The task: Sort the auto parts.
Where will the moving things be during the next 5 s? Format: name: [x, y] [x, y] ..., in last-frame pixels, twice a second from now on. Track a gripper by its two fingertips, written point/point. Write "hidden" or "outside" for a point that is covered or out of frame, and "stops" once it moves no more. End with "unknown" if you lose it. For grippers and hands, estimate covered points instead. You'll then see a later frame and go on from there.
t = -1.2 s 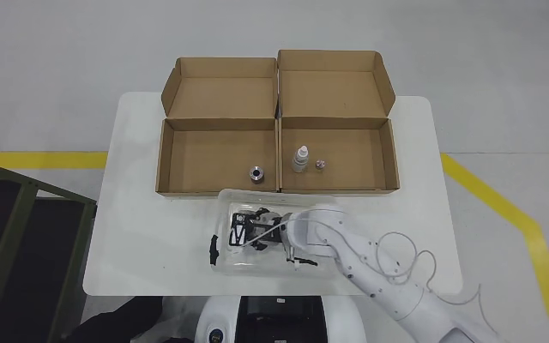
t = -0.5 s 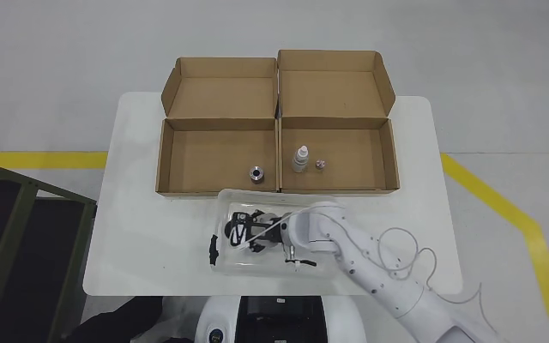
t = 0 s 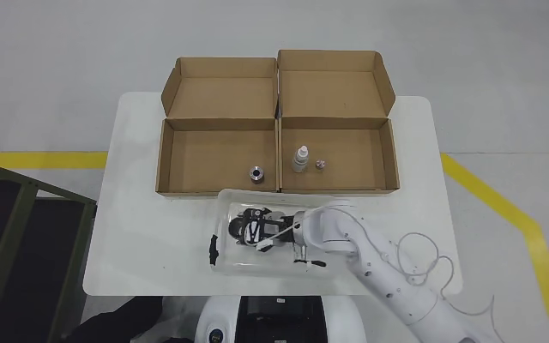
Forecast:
black cylindrical metal sleeve: [240, 228] [240, 217] [240, 205] [247, 185] [257, 171] [256, 169] [243, 167] [234, 159] [233, 151] stops
robot's right gripper: [238, 243]/[241, 217] [235, 242]/[239, 213] [233, 228]/[238, 195] [234, 207]/[242, 168] [254, 191]/[264, 148] [246, 187]/[257, 148] [229, 189]/[240, 157] [223, 172]/[236, 147] [222, 162]/[236, 141] [224, 160]/[238, 141] [228, 160]/[242, 143]

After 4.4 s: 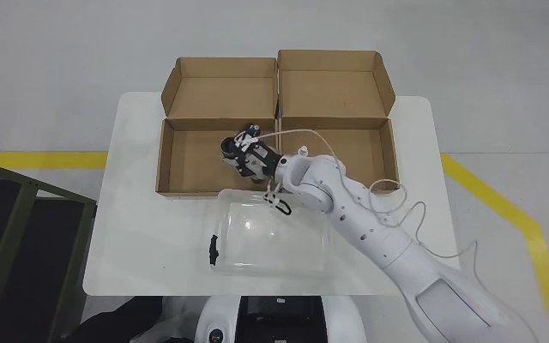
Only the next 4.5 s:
black cylindrical metal sleeve: [233, 150] [235, 151] [238, 153] hidden hidden [244, 161] stops
robot's right gripper: [224, 160]/[237, 141] [227, 160]/[241, 143] [230, 164]/[244, 147] [223, 173]/[251, 138] [213, 187]/[241, 136] [247, 197]/[277, 142] [300, 193]/[340, 145] [341, 201]/[388, 163] [370, 211]/[423, 178] [377, 214]/[431, 183]

